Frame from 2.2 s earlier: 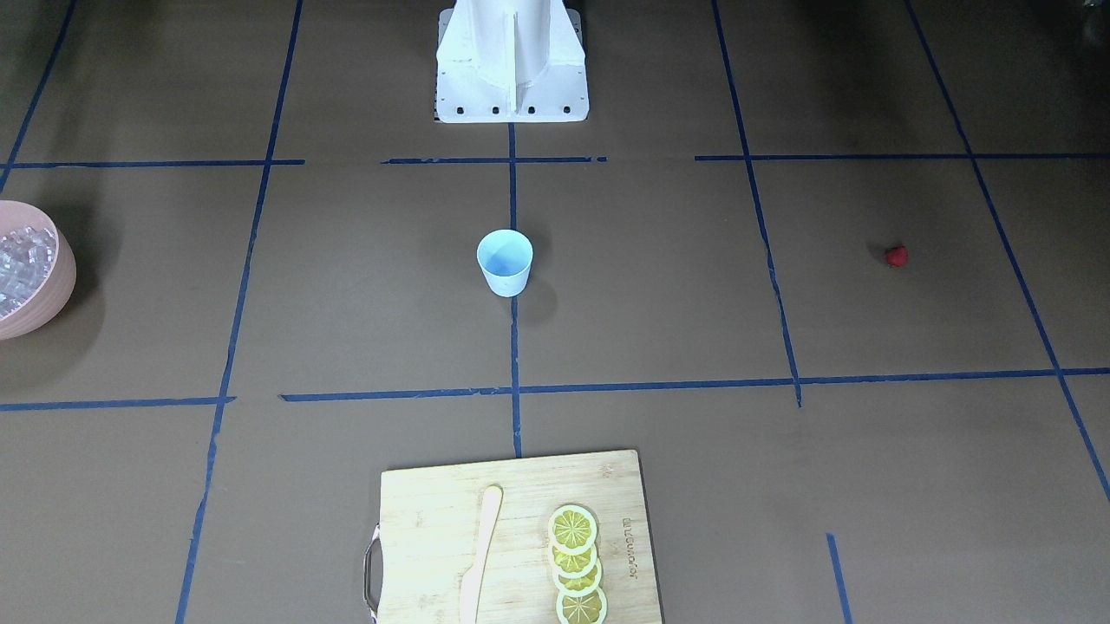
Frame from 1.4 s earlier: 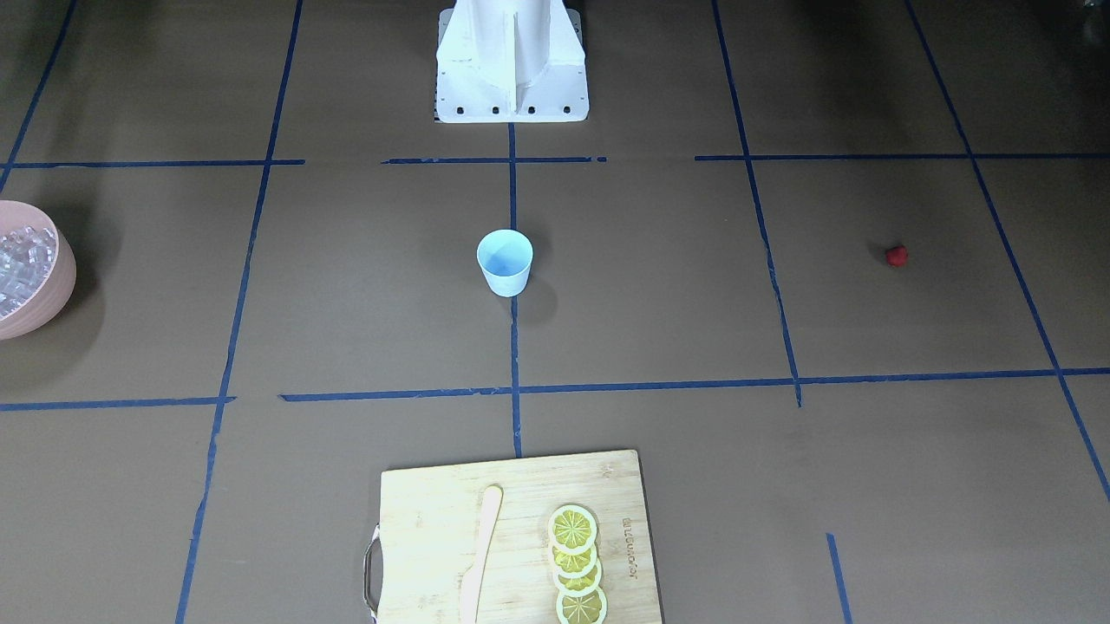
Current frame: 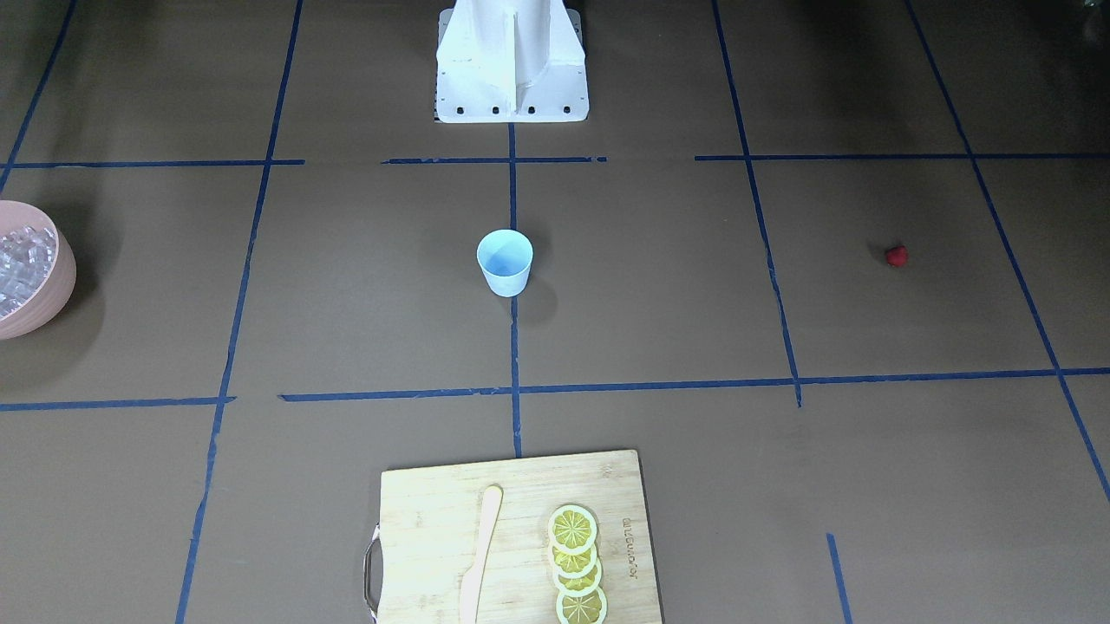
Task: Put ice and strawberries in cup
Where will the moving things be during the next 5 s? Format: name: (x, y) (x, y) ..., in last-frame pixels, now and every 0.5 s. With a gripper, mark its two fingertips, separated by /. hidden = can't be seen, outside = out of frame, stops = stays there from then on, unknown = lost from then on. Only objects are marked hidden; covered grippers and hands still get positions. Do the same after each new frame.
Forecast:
robot's right gripper: outside outside outside outside outside outside outside outside outside outside (116, 204)/(100, 206)

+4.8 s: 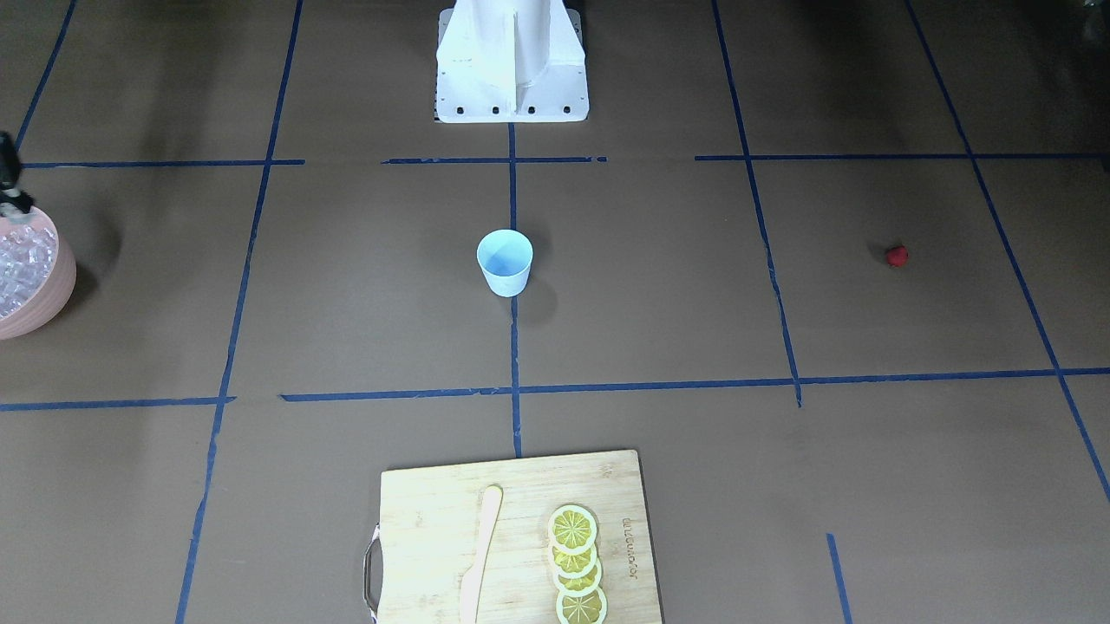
clear ice cube: (14, 211) (205, 220) (397, 228) (463, 241) (489, 256) (508, 267) hidden hidden hidden hidden hidden
robot's left gripper: outside/(1104, 166) outside/(1102, 165) outside/(1102, 164) outside/(1101, 163) outside/(1100, 163) outside/(1099, 163) outside/(1081, 169) (1050, 199)/(995, 196) (1034, 198)/(978, 194) stops
robot's right gripper: (35, 207)/(18, 210) (229, 202)/(214, 203) (425, 215)/(411, 214) (498, 235)/(484, 233) (506, 237)/(493, 235) (514, 239)/(487, 235) (508, 232)/(465, 226) (388, 209)/(331, 201) (247, 235)/(183, 229) (111, 262)/(39, 257) (18, 283)/outside

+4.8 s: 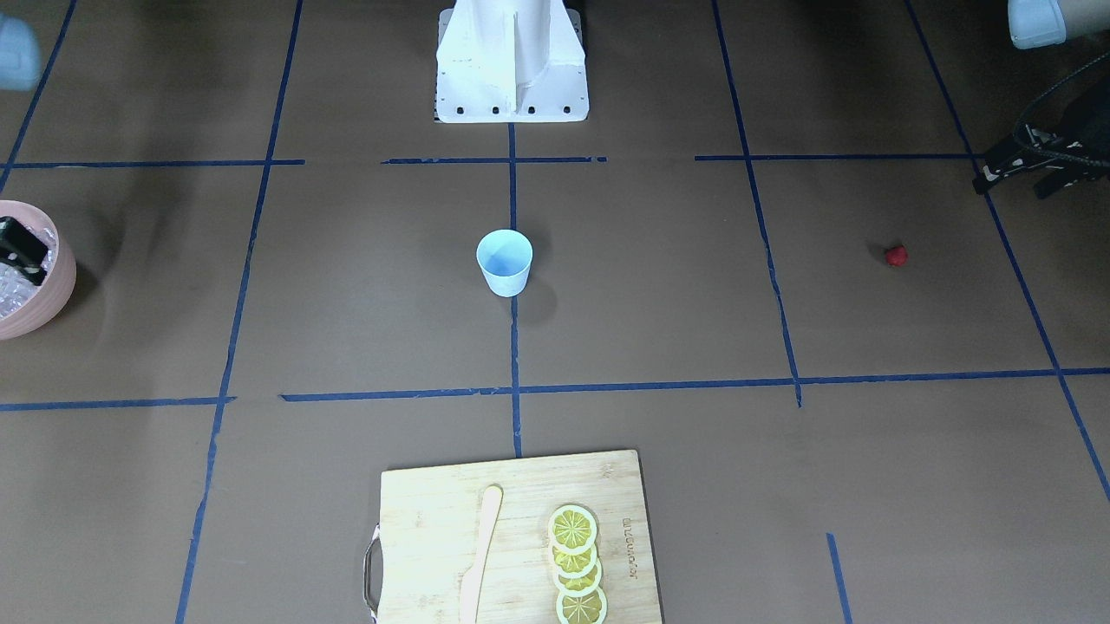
clear ice cube: hidden hidden hidden hidden hidden (3, 277) (5, 257) (6, 236) (7, 214) (55, 202) (195, 214)
robot's right gripper: (42, 278)/outside (13, 285)/outside (23, 273)/outside (20, 269)/outside (18, 269)/outside (19, 269)/outside (19, 268)/outside (16, 264)/outside (20, 214)/(2, 214) (150, 200)/(134, 199) (362, 198)/(346, 195)

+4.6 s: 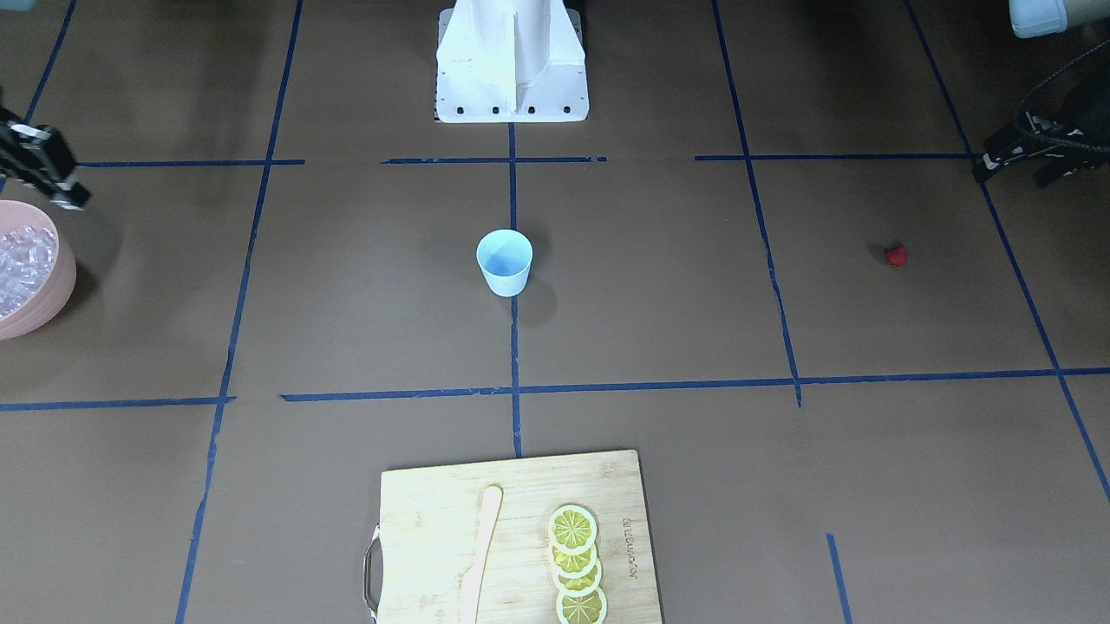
clear ice cube: (69, 199) (239, 219) (409, 238) (498, 248) (502, 254) (506, 267) stops
robot's right gripper: (205, 198)/(190, 197) (403, 202)/(388, 198) (500, 235)/(484, 230) (510, 247)/(495, 243) (522, 247)/(485, 236) (492, 251)/(454, 240) (307, 248)/(262, 238) (92, 247)/(34, 240) (10, 264)/outside outside outside

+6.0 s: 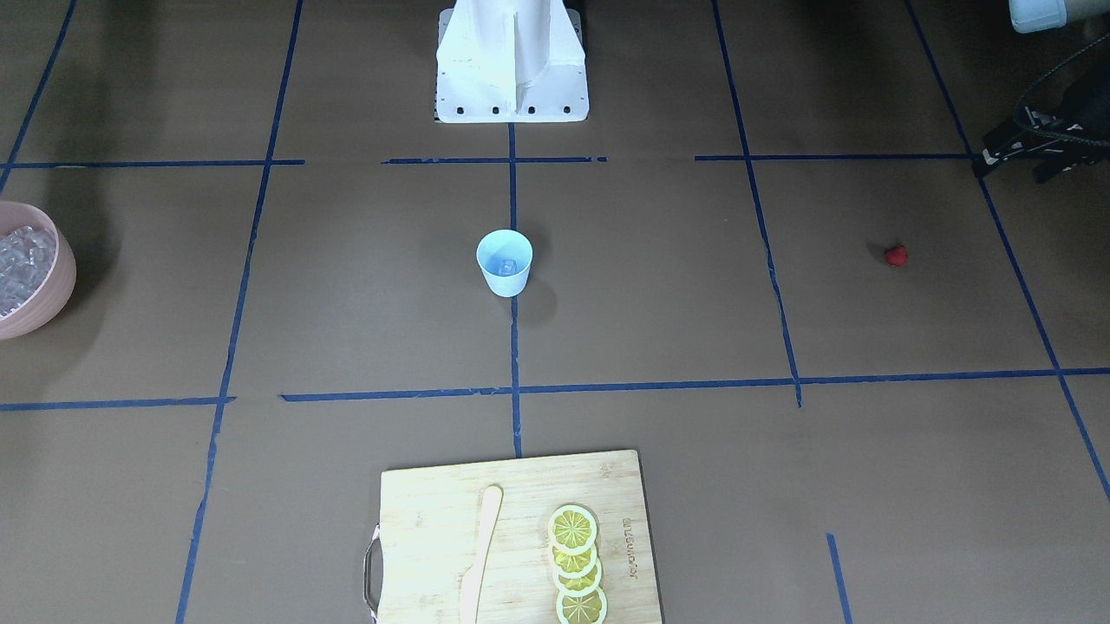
clear ice cube: hidden hidden hidden (92, 248) (252, 240) (427, 231) (471, 241) (508, 251) (505, 257) (503, 262) (501, 265)
robot's right gripper: outside outside outside (82, 265)/(71, 258) (301, 248)/(290, 241) (456, 241)/(444, 234) (501, 251)/(490, 244) (506, 253)/(493, 245) (506, 253)/(490, 243) (484, 241)/(449, 221) (370, 192)/(316, 170)

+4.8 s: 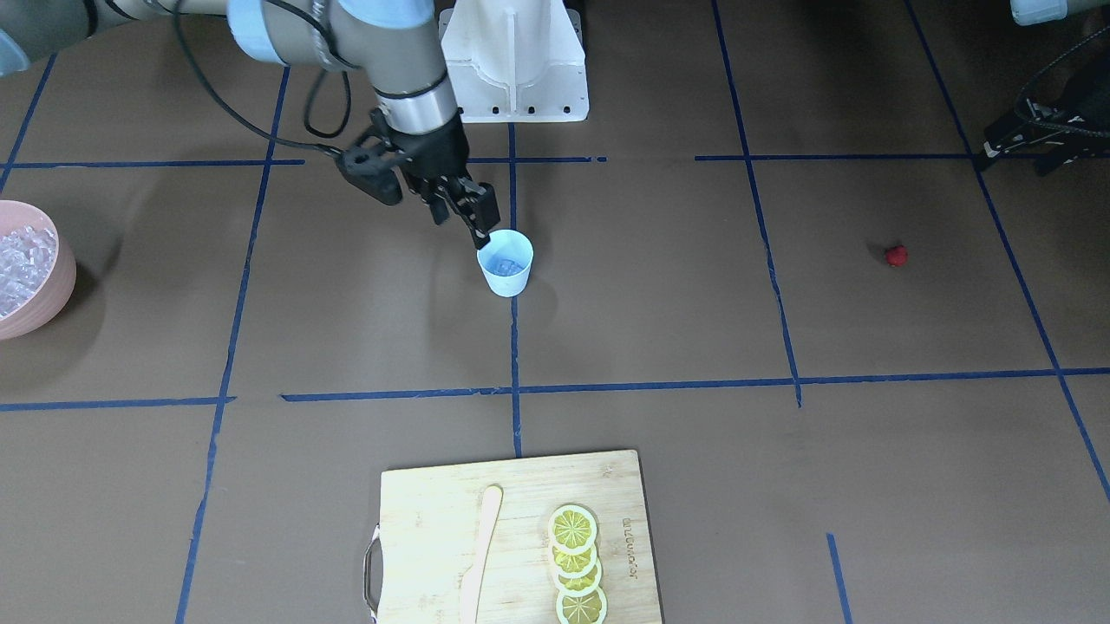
red strawberry: (897, 255) (897, 255) (897, 255) (897, 255) (897, 255) (897, 255) (870, 254) (841, 252) (799, 251) (678, 249) (558, 247)
robot's left gripper: (1034, 172)/(978, 167) (1037, 176)/(980, 172) (999, 196)/(941, 195) (949, 240)/(894, 240) (928, 252)/(874, 253) (919, 257)/(868, 259) (898, 260)/(879, 261) (853, 253)/(836, 253) (701, 242)/(684, 243) (570, 227)/(551, 228) (519, 251)/(499, 253)
robot's right gripper: (432, 210)/(382, 186) (290, 181)/(231, 161) (173, 172)/(105, 157) (100, 164)/(27, 152) (85, 161)/(11, 150) (85, 161)/(11, 150) (85, 161)/(10, 150) (71, 162)/outside (28, 165)/outside outside outside

